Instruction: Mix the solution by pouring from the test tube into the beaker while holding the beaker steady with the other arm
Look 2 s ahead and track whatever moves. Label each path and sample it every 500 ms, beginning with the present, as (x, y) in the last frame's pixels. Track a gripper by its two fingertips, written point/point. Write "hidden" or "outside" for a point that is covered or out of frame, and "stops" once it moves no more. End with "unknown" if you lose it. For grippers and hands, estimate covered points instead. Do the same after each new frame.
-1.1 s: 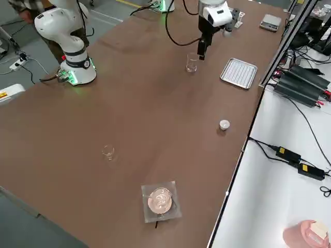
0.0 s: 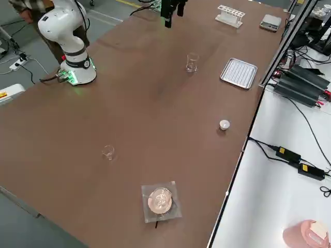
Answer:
robot's right gripper: (169, 26)/(180, 16) (167, 31)/(178, 21) stops

